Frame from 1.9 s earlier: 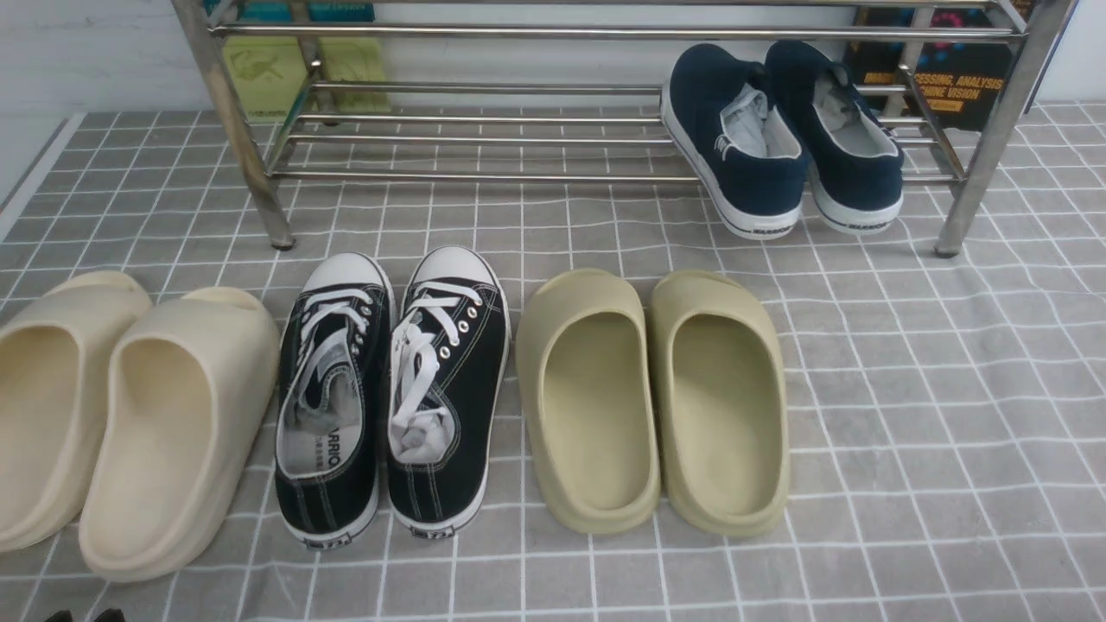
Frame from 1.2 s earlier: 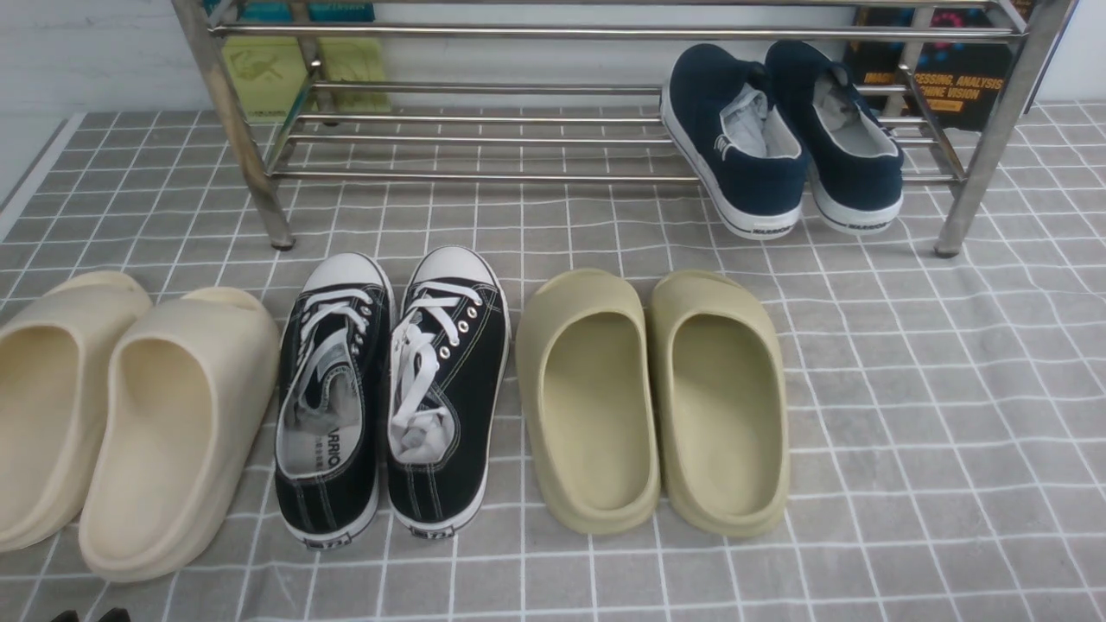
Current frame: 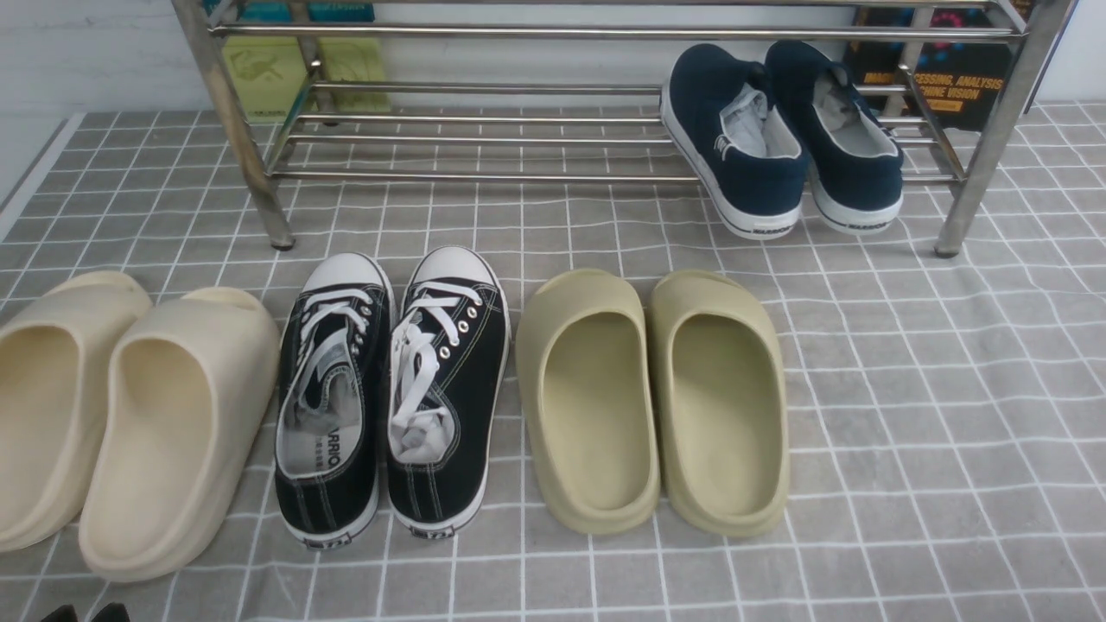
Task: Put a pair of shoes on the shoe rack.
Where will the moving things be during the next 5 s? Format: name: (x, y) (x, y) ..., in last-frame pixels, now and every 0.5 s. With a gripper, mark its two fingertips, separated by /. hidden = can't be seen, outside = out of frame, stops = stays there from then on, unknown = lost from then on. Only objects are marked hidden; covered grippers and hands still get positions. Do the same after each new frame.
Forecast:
black lace-up sneaker: (334, 399) (334, 399) (334, 399) (334, 399) (332, 388) (327, 334) (341, 265) (368, 186) (385, 138) (388, 137) (364, 139)
robot's left gripper: outside outside outside (76, 384)/(76, 384) (244, 387)/(284, 367) (299, 406)/(299, 406) (323, 201)/(323, 201) (361, 120)/(362, 120) (354, 125)/(394, 107) (459, 166)/(459, 166) (369, 162)/(369, 162)

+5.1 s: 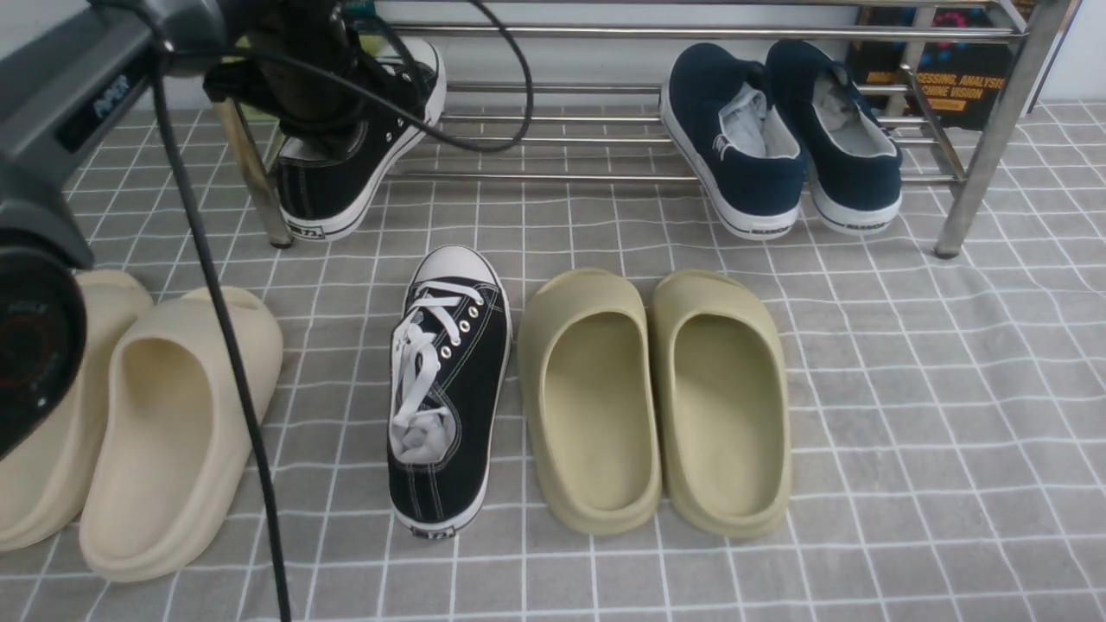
black lace-up sneaker: (448, 392) (448, 392) (447, 392) (454, 340) (478, 184) (464, 154) (461, 144) stops
robot's left gripper: (369, 148)/(369, 148) (370, 212)/(371, 212) (404, 399)/(431, 391) (428, 370)/(428, 369) (473, 206)/(473, 206) (451, 158)/(453, 157) (431, 126)/(474, 116) (413, 76)/(455, 69) (388, 144)/(389, 144) (333, 252)/(333, 252) (339, 166)/(339, 166)

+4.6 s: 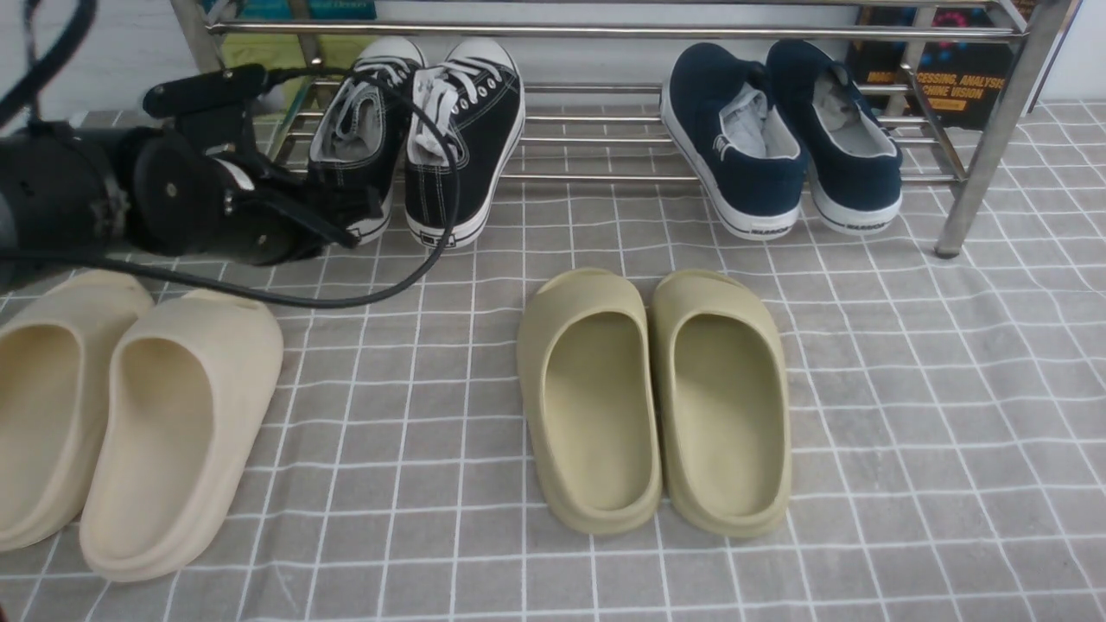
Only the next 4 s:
robot's left gripper: (339, 226)/(339, 226) (333, 167)/(333, 167) (94, 86)/(95, 85) (166, 557)/(166, 557) (117, 595)/(118, 595) (85, 600)/(85, 600) outside stops

